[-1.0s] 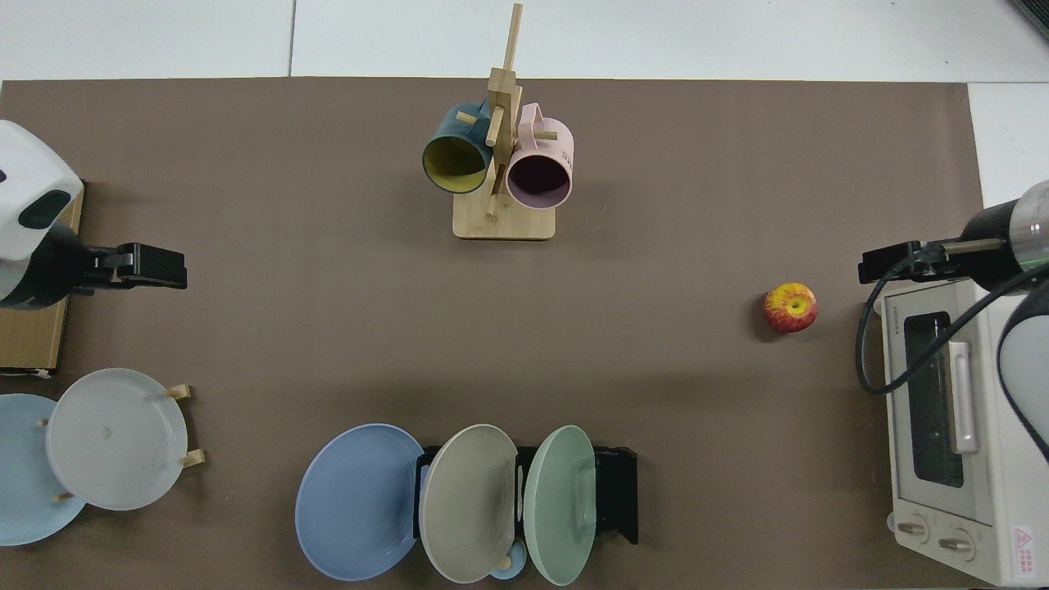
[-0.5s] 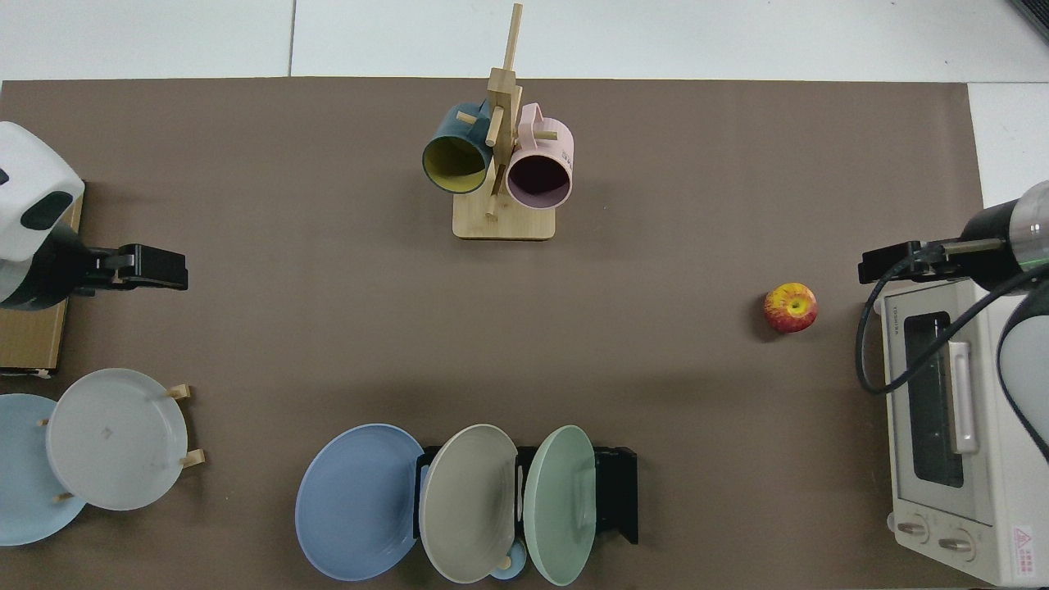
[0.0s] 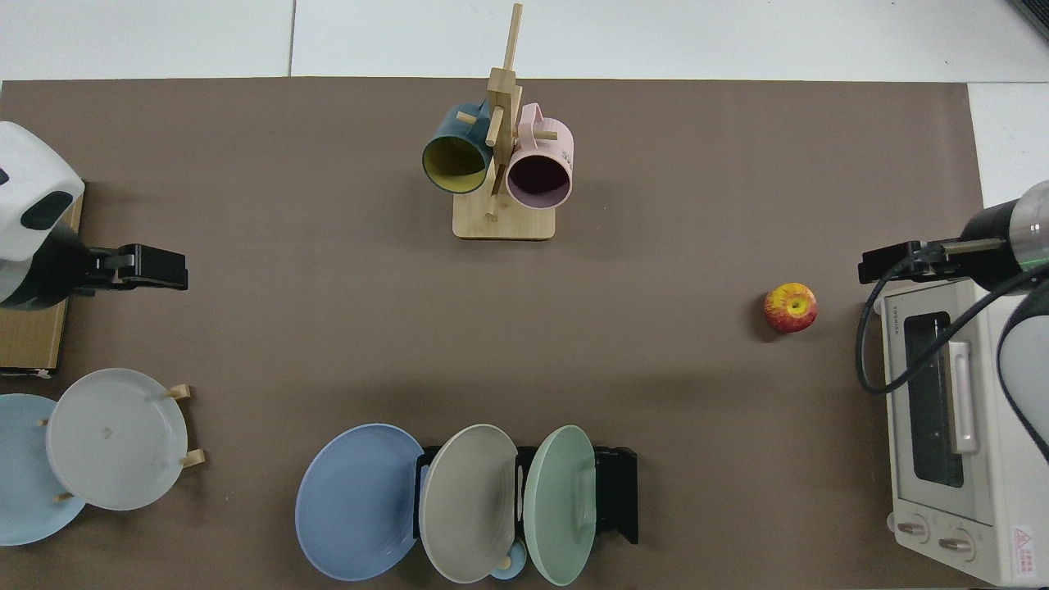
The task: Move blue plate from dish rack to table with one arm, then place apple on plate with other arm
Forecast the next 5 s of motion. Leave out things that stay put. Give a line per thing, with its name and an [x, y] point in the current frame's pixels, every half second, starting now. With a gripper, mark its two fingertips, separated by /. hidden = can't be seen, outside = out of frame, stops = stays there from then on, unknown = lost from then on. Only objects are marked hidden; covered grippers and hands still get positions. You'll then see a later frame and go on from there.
blue plate: [359, 501] [359, 501] [359, 501] [359, 501] [359, 501] [359, 501] [359, 501] [364, 494] [347, 467] [298, 367] [399, 302]
red and yellow apple: [790, 306] [790, 306] [790, 306] [790, 306] [790, 306] [790, 306] [790, 306] [790, 306] [800, 296] [824, 281] [862, 284]
robot's left gripper: [181, 281]/[93, 287] [181, 290]/[93, 296] [286, 389]/[203, 383] [325, 459]/[246, 456] [327, 465]/[250, 465] [327, 474]/[265, 474] [325, 480]/[288, 480] [309, 482]/[302, 482] [292, 475]/[285, 475] [202, 366]/[195, 367] [333, 301]/[327, 302]
robot's right gripper: [948, 272]/[867, 275] [949, 272]/[868, 274] [955, 270]/[874, 271] [912, 252]/[839, 253] [853, 259]/[790, 260] [826, 283]/[768, 285] [814, 300]/[759, 302] [809, 303]/[767, 307] [815, 288]/[772, 292] [837, 262]/[789, 267] [880, 271]/[825, 276]

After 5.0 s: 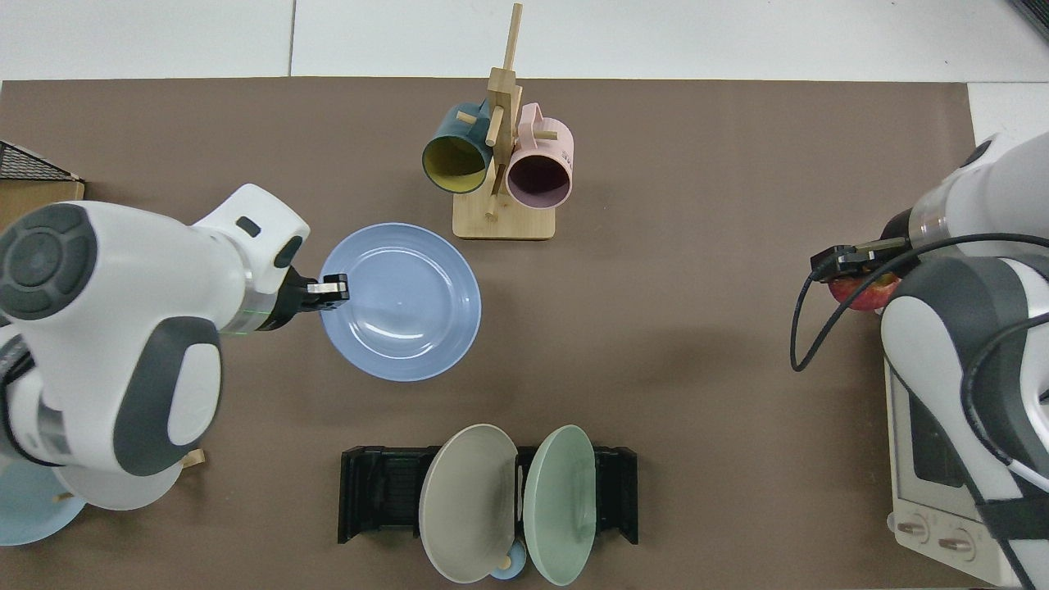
blue plate: [400, 302] [493, 330] [510, 343] stops
red and yellow apple: [862, 284] [847, 292] [834, 298] [808, 305] [767, 310] [669, 323] [561, 354] hidden hidden [521, 364] [521, 364]
robot's left gripper: [334, 301]/[329, 302] [441, 335]/[436, 336] [457, 346]/[453, 346] [461, 343]/[446, 346] [438, 329]/[378, 340] [333, 308]/[259, 318] [203, 315]/[119, 322] [186, 326]/[99, 330] [185, 326]/[99, 330] [184, 325]/[97, 329] [175, 339]/[87, 343]
robot's right gripper: [880, 271]/[825, 276] [862, 279]/[808, 285] [848, 285]/[795, 292] [818, 294]/[765, 301] [793, 298]/[741, 305] [682, 311]/[632, 317] [577, 348]/[528, 348] [542, 356]/[498, 356] [545, 351]/[487, 351] [606, 271]/[536, 265] [813, 192]/[739, 197]

